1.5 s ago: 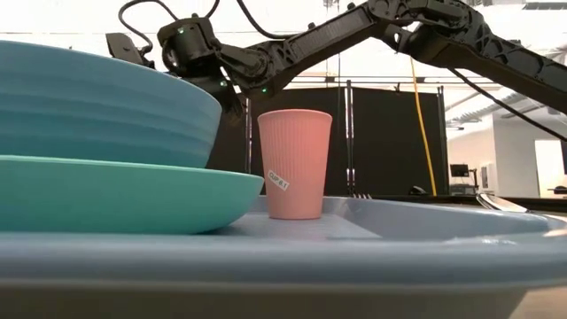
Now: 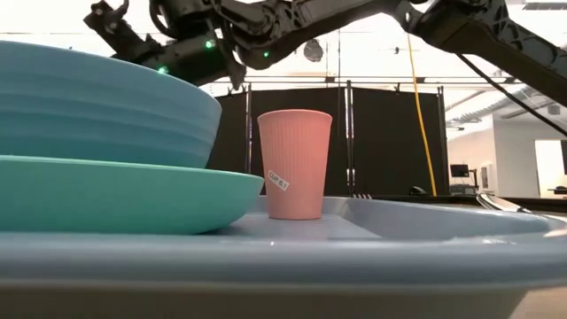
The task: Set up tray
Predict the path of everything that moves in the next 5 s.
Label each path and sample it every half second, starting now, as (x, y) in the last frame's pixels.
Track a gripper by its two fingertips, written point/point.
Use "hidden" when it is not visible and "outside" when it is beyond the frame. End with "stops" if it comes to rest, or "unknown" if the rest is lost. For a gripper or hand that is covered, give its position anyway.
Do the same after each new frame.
blue ribbed bowl: (99, 120) (99, 120) (99, 120) (99, 120) (99, 120) (99, 120) (102, 118) (105, 114) (109, 111) (76, 91) (95, 95)
left gripper: outside outside outside outside (97, 4)/(103, 0) (117, 24)/(122, 5) (116, 45)/(122, 17) (93, 59)/(99, 31) (71, 73)/(75, 46) outside outside
right gripper: (84, 137)/(106, 142) (94, 131)/(116, 135) (105, 102)/(128, 109) (142, 51)/(154, 63) (225, 12)/(226, 23) (291, 0)/(288, 11) (307, 0)/(303, 13) (308, 1)/(304, 14) stops

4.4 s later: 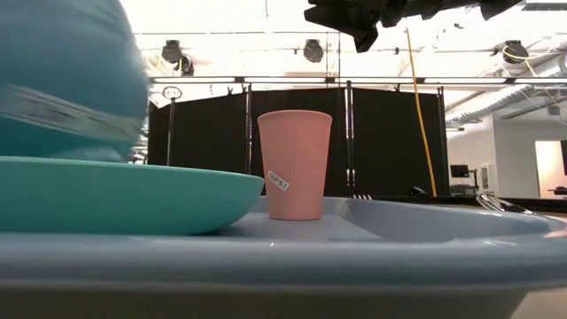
blue ribbed bowl: (69, 89) (105, 99) (57, 80) (29, 89) (18, 105) (32, 110) (57, 103) (82, 97) (91, 96) stops
green plate: (122, 197) (122, 197) (111, 168) (96, 175) (90, 189) (103, 196) (125, 196) (146, 195) (155, 194) stops
right gripper: (308, 1)/(305, 15) (308, 3)/(305, 18) (308, 4)/(306, 19) (308, 4)/(306, 19) (308, 4)/(306, 20) (308, 5)/(306, 21) (308, 6)/(306, 23) (308, 8)/(306, 25) (308, 12)/(306, 28) stops

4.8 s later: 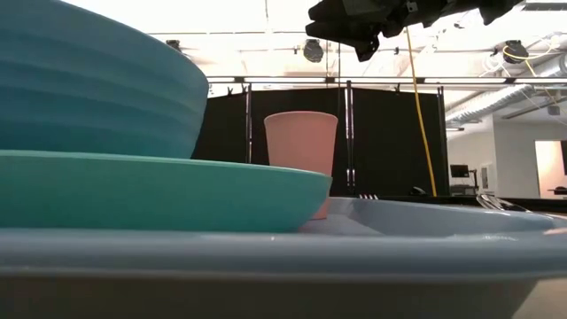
blue ribbed bowl: (93, 96) (93, 96) (93, 96) (93, 96) (93, 96) (89, 98) (77, 104) stops
green plate: (157, 194) (157, 194) (157, 194) (157, 194) (157, 194) (153, 194) (141, 195) stops
pink cup: (301, 163) (301, 163) (301, 163) (301, 163) (301, 163) (297, 163) (282, 163) (276, 163) stops
grey-blue tray: (286, 257) (286, 257) (286, 257) (286, 257) (286, 257) (278, 257) (254, 256) (246, 256) stops

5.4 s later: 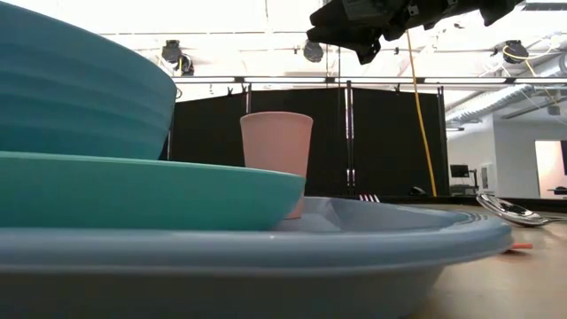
blue ribbed bowl: (77, 104) (77, 104) (77, 104) (77, 104) (77, 104) (77, 104) (77, 104) (77, 104) (77, 104) (77, 104) (94, 101)

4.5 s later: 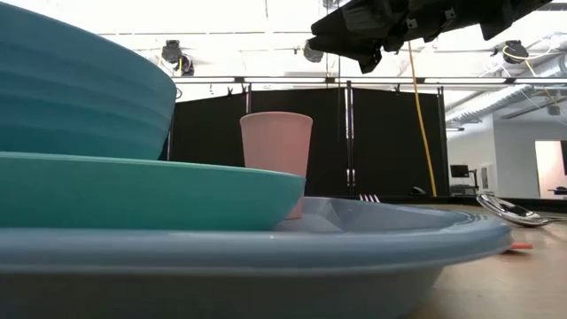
blue ribbed bowl: (77, 104) (94, 101) (104, 101) (110, 103) (115, 107) (120, 111) (124, 113) (124, 113) (122, 113) (116, 114) (107, 118)
right gripper: (311, 27)/(308, 43) (311, 27)/(308, 43) (311, 28)/(309, 44) (315, 30)/(311, 48) (331, 36)/(318, 66) (346, 43)/(325, 84) (348, 54)/(321, 102) (291, 82)/(277, 123) (273, 70)/(262, 110) (261, 59)/(252, 102) (247, 76)/(243, 115)

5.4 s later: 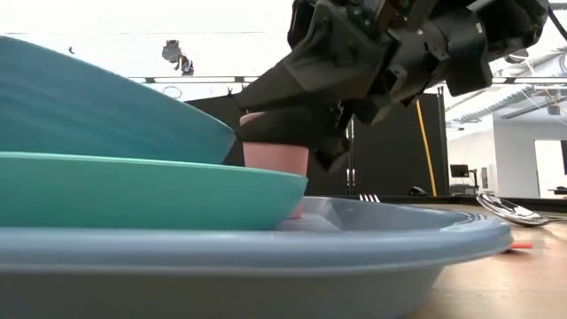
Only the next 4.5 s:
blue ribbed bowl: (99, 122) (100, 127) (107, 128) (113, 128) (119, 127) stops
right gripper: (236, 99)/(237, 133) (264, 17)/(250, 52) (268, 0)/(252, 37) outside outside outside outside outside outside outside

